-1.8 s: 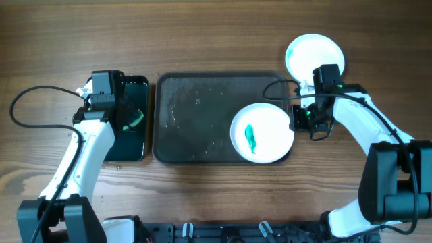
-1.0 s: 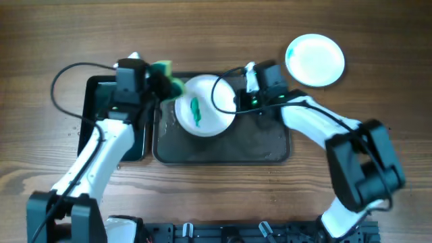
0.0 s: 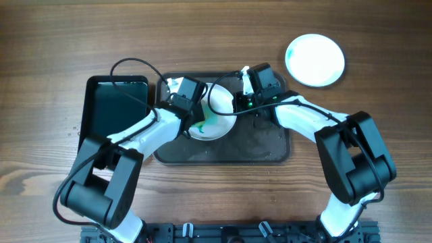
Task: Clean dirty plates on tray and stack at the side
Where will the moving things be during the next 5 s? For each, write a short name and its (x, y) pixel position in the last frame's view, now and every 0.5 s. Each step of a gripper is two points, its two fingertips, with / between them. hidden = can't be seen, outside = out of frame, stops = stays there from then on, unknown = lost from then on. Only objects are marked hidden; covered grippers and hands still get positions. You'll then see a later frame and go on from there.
white plate with green smear: (209, 111) (209, 111) (209, 107) (210, 94) (210, 81) (216, 73) (230, 73) (279, 54) (319, 44) (315, 60) (315, 60)
green and yellow sponge: (197, 115) (196, 116) (190, 117) (160, 119) (131, 121) (119, 123) (116, 121) stops
robot's left gripper: (187, 111)/(187, 111) (210, 121)/(210, 121) (181, 109)/(181, 109) (143, 94)/(143, 93) (112, 119)/(112, 119) (111, 122)/(118, 114) (96, 119)/(116, 94) stops
robot's right gripper: (235, 103)/(235, 103) (236, 104)/(236, 104) (236, 104)/(236, 104) (238, 95)/(239, 95) (239, 60)/(239, 60) (216, 55)/(216, 55) (223, 41)/(223, 41) (273, 31)/(273, 31) (348, 50)/(353, 55) (335, 55)/(357, 72) (257, 99)/(291, 100)

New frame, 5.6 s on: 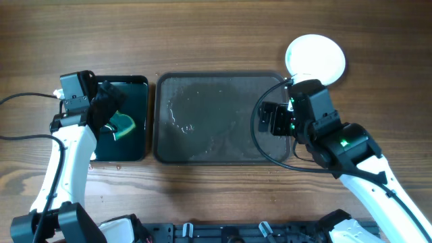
robot's left gripper: (95, 119)/(116, 93) (95, 119)/(116, 94) (95, 119)/(116, 93) (95, 119)/(116, 93) (95, 119)/(116, 93) (96, 122)/(117, 97) (105, 126)/(139, 121) (96, 134)/(131, 127) (105, 132)/(139, 128) (108, 130)/(143, 129) (108, 130)/(145, 129)
robot's right gripper: (260, 109)/(295, 110) (290, 98)/(328, 96) (314, 122)/(351, 119) (310, 124)/(347, 121) stops

